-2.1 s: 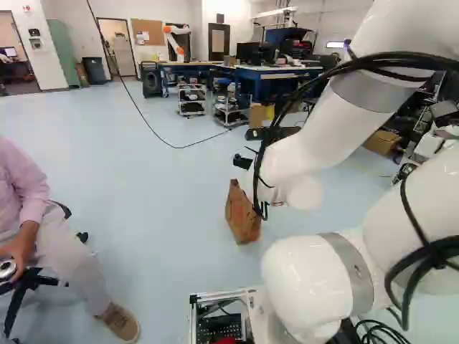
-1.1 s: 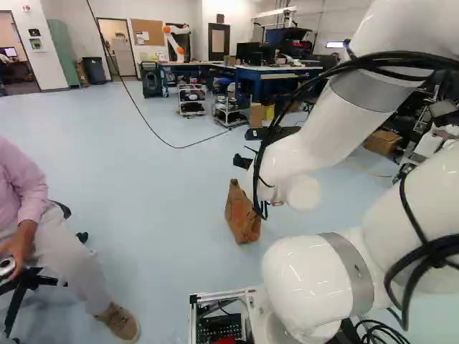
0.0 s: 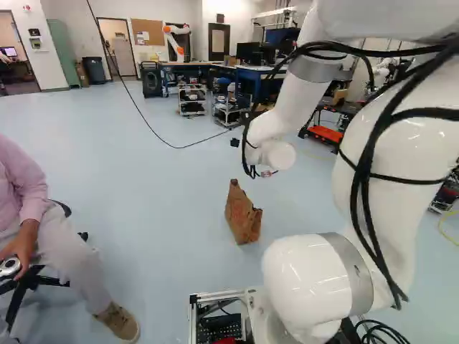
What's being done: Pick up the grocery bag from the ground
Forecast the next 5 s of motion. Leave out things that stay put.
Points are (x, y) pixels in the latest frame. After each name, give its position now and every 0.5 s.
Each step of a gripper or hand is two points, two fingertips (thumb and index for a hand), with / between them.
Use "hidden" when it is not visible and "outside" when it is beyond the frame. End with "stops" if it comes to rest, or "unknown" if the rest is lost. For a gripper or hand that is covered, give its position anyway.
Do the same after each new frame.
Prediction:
robot's right gripper: (235, 141)/(262, 140) (236, 135)/(261, 135) (237, 144)/(260, 144) (237, 159)/(258, 159) (238, 173)/(257, 173) (238, 184)/(257, 185) (238, 190)/(256, 191) (238, 195)/(255, 195) (240, 196)/(253, 196) (246, 196)/(247, 196) (246, 192)/(247, 192)

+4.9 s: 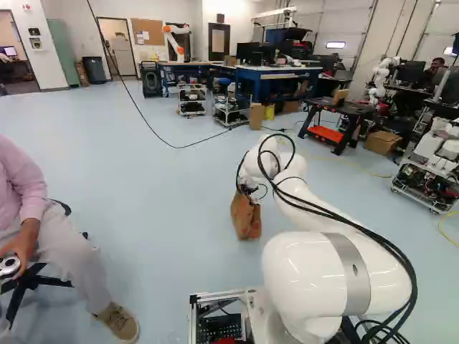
brown paper grocery bag: (245, 213) (248, 206) (249, 198) (250, 191) (251, 182) (252, 173) (254, 164) (254, 155) (256, 145) stops
robot's right gripper: (246, 193)/(247, 193) (247, 186)/(248, 186) (248, 179)/(249, 179) (249, 171)/(250, 171) (250, 163)/(251, 163) (251, 154)/(252, 154) (252, 145)/(253, 145) (253, 135)/(254, 135) (254, 125)/(255, 125) stops

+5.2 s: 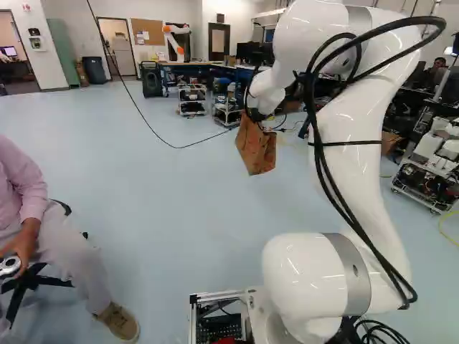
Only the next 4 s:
brown paper grocery bag: (256, 143) (255, 145) (254, 148) (254, 153) (255, 158) (256, 165) (256, 169) stops
human hand: (1, 253)/(14, 278) (1, 253)/(14, 278) (1, 253)/(14, 278) (1, 254)/(14, 278) (1, 253)/(14, 278) (1, 253)/(14, 278) (1, 252)/(13, 276) (1, 248)/(10, 272) (1, 246)/(7, 268)
robot's right gripper: (254, 121)/(255, 121) (253, 123)/(254, 123) (251, 126)/(252, 126) (250, 132)/(251, 132) (250, 140)/(251, 140) (250, 148)/(252, 148) (251, 153)/(252, 152) stops

